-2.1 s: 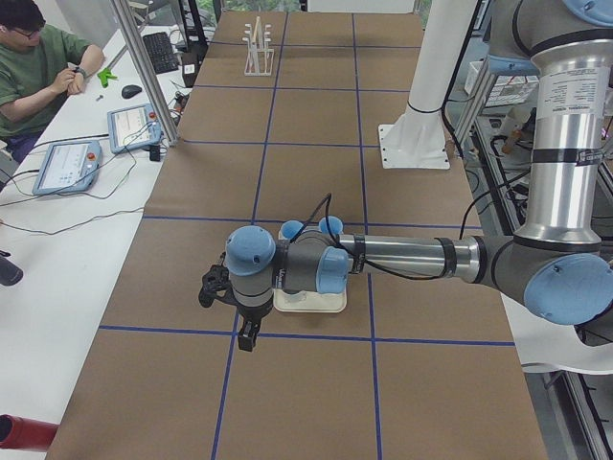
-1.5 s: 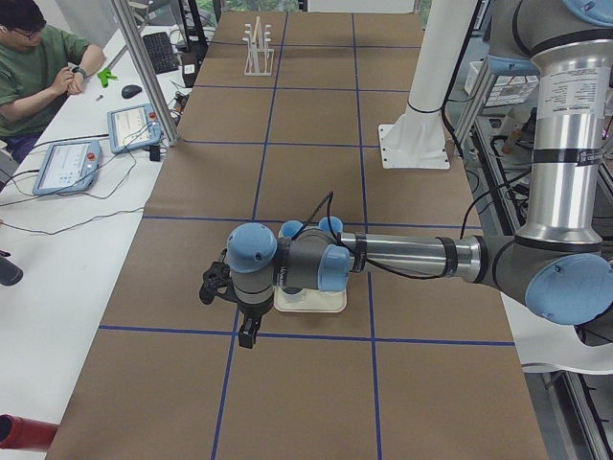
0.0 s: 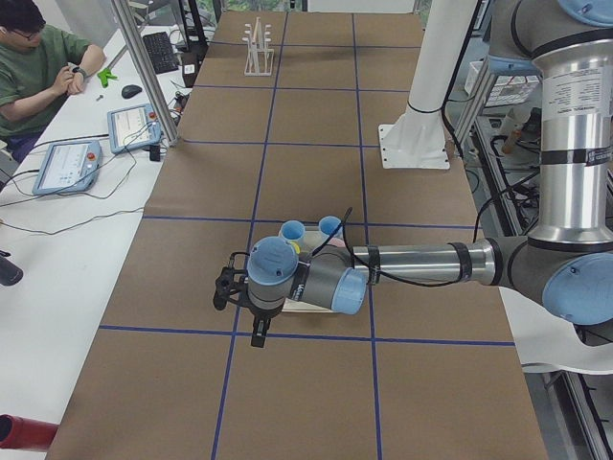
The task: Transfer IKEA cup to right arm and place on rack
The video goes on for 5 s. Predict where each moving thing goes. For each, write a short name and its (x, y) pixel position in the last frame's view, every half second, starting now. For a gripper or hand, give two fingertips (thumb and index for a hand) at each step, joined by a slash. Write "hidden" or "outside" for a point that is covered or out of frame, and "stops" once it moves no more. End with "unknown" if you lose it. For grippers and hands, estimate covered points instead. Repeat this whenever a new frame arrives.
hand on the left: (70, 67)/(75, 73) (72, 73)/(77, 78) (75, 79)/(80, 83) outside outside outside outside outside outside outside outside
hand on the right: (71, 86)/(75, 94) (72, 87)/(76, 94) (73, 87)/(77, 95) (70, 91)/(77, 95) (75, 90)/(80, 95) (81, 90)/(87, 95) (85, 90)/(93, 96) (85, 90)/(93, 96) (86, 90)/(93, 97) (84, 89)/(91, 96) (81, 87)/(89, 96)
robot's left gripper: (259, 337)/(267, 302) (256, 346)/(264, 311) (265, 329)/(270, 295) (301, 311)/(299, 279) (332, 308)/(328, 278) (339, 307)/(336, 281) (340, 304)/(339, 284) (339, 303)/(338, 285) (338, 300)/(337, 292) (347, 293)/(347, 292) (340, 278)/(340, 277)

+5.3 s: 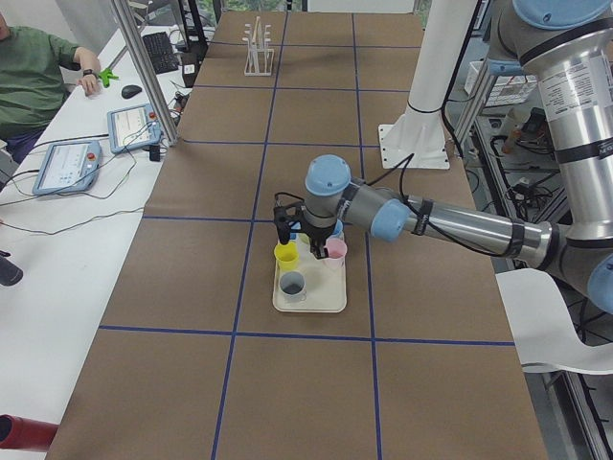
cream white cup: (309, 239) (284, 204) (258, 170) (244, 139) (246, 110) (256, 82) (262, 61) (264, 55) (266, 56) (271, 53) (273, 51)
robot's left gripper: (313, 250)/(313, 249) (270, 206)/(270, 205) (258, 172)/(257, 172) (255, 143)/(255, 143) (254, 118)/(253, 118) (265, 88)/(264, 87) (272, 67)/(272, 66) (273, 65)/(272, 64) (274, 66)/(273, 65) (278, 64)/(277, 63) (283, 57)/(282, 56)
robot's right gripper: (291, 11)/(292, 5) (287, 12)/(287, 5) (274, 17)/(275, 10) (264, 21)/(266, 18) (261, 32)/(266, 35) (264, 34)/(270, 45) (261, 28)/(271, 45) (266, 37)/(276, 54) stops

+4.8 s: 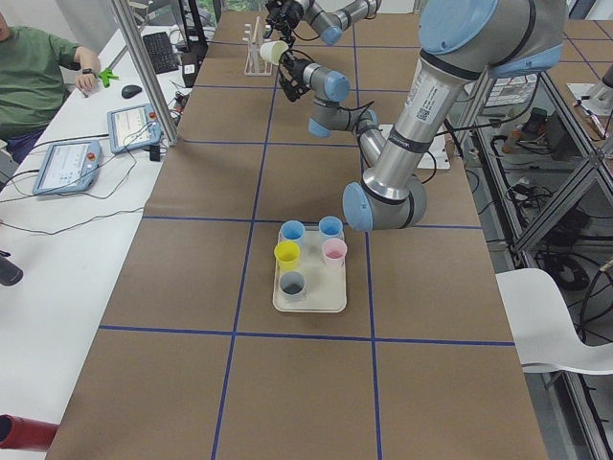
cream white cup: (273, 52) (274, 51) (274, 49) (269, 42) (258, 28) (247, 13) (244, 12) (242, 12) (240, 12) (242, 18) (244, 26)
hand on the right: (79, 85)/(85, 92) (79, 86)/(87, 93) (80, 86)/(88, 94) (83, 86)/(91, 94) (88, 86)/(95, 93) (93, 85)/(98, 92) stops
robot's left gripper: (281, 61)/(281, 61) (283, 55)/(283, 55) (283, 59)/(281, 56) (287, 69)/(277, 49) (280, 76)/(271, 53) (262, 91)/(255, 66) (247, 112)/(240, 86) (247, 133)/(243, 111) (248, 139)/(244, 117) stops
robot's right gripper: (267, 40)/(277, 58) (267, 42)/(278, 59) (268, 45)/(276, 58) (261, 37)/(269, 51) (248, 19)/(255, 30) (240, 9)/(245, 11) (235, 4)/outside (233, 8)/outside (234, 12)/(238, 3) (238, 17)/(243, 9) (241, 23)/(245, 15)

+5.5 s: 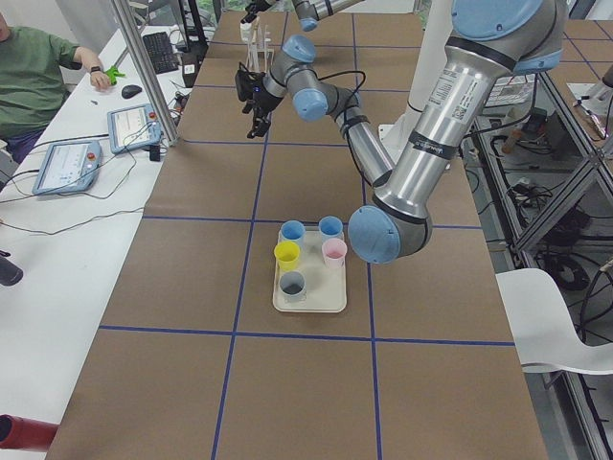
grey cup: (292, 287) (292, 287) (292, 287) (292, 287) (292, 287) (292, 287) (292, 287) (292, 287) (292, 281) (291, 274) (275, 263)
robot's left gripper: (249, 137)/(245, 115) (250, 147)/(246, 125) (260, 195)/(261, 174) (293, 248)/(295, 225) (300, 281)/(302, 254) (282, 307)/(285, 278) (277, 314)/(277, 285) (284, 309)/(283, 280) (290, 307)/(290, 280) (294, 291)/(294, 289) (285, 283)/(285, 282)
robot's right gripper: (243, 24)/(247, 12) (243, 4)/outside outside (261, 19)/(265, 19) (269, 41)/(274, 42) (272, 48)/(277, 49) stops

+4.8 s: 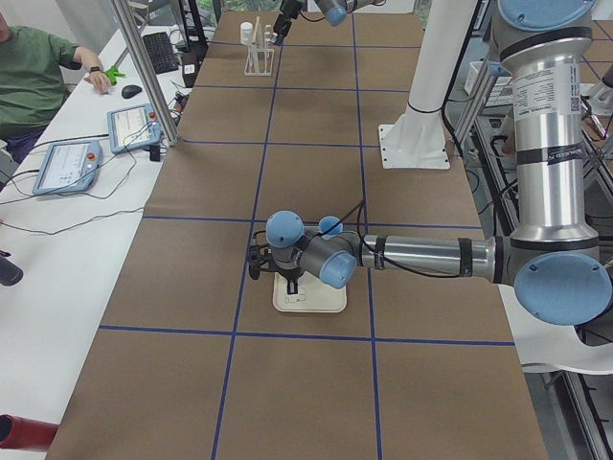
grey cup: (291, 271) (257, 254) (223, 237) hidden hidden hidden hidden (261, 81) (277, 75) (280, 72) (282, 71)
hand on the left: outside outside outside outside outside outside outside outside outside (40, 103)/(45, 109) (85, 80)/(92, 85)
hand on the right: (84, 80)/(100, 93) (86, 78)/(99, 91) (87, 77)/(98, 89) (94, 78)/(104, 89) (98, 80)/(106, 88) (95, 80)/(103, 89) (93, 80)/(101, 89) (91, 79)/(98, 89) (90, 79)/(97, 87) (85, 76)/(91, 84) (87, 71)/(92, 77)
robot's left gripper: (294, 283)/(293, 282) (269, 287)/(269, 286) (228, 238)/(228, 237) (232, 162)/(231, 161) (248, 123)/(248, 122) (253, 101)/(253, 100) (255, 93)/(254, 93) (271, 89)/(271, 88) (286, 82)/(286, 81) (290, 79)/(289, 78) (290, 78)/(290, 77)
robot's right gripper: (274, 45)/(278, 47) (274, 45)/(278, 47) (275, 45)/(280, 48) (272, 41)/(279, 49) (272, 44)/(281, 56) (283, 58)/(292, 74) (282, 57)/(292, 75) (279, 57)/(289, 75) (273, 62)/(284, 80) stops

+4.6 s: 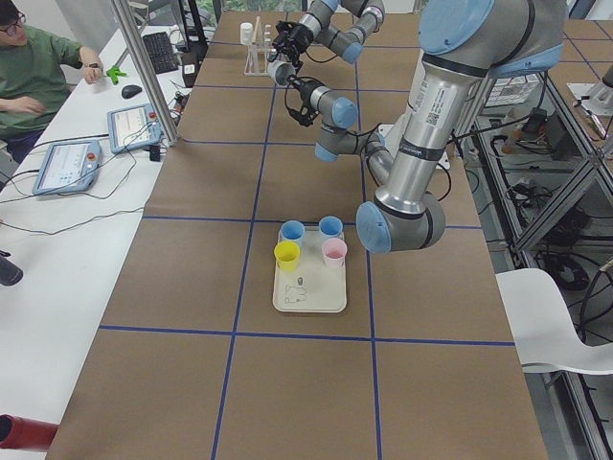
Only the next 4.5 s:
grey cup: (281, 72) (282, 70) (280, 69) (274, 65) (254, 46) (240, 32) (232, 24) (232, 20) (237, 20) (240, 23)
green plastic tool: (116, 73) (116, 73) (113, 72) (109, 70) (105, 68) (88, 55) (59, 32) (42, 25) (35, 33) (36, 34)
hand on the left: (40, 103)/(45, 109) (100, 72)/(107, 77) (110, 70)/(118, 76) (112, 71)/(120, 79) (108, 71)/(116, 79) (92, 59)/(98, 64) (63, 36)/(67, 33) (40, 28)/(45, 22) (23, 31)/(32, 27) (26, 35)/(33, 29)
hand on the right: (83, 76)/(89, 83) (88, 70)/(93, 75) (79, 74)/(84, 79) (70, 78)/(74, 85) (68, 79)/(72, 86) (70, 81)/(74, 89) (75, 84)/(80, 92) stops
robot's left gripper: (290, 79)/(289, 78) (290, 77)/(290, 77) (292, 80)/(288, 77) (298, 88)/(284, 73) (297, 94)/(284, 75) (291, 106)/(283, 82) (284, 118)/(278, 93) (273, 126)/(268, 102) stops
robot's right gripper: (271, 64)/(282, 81) (271, 65)/(281, 82) (268, 68)/(277, 81) (262, 61)/(271, 75) (244, 41)/(250, 51) (228, 23)/(234, 25) (222, 20)/(229, 15) (222, 18)/(229, 10) (230, 20)/(236, 12) (234, 23)/(239, 14)

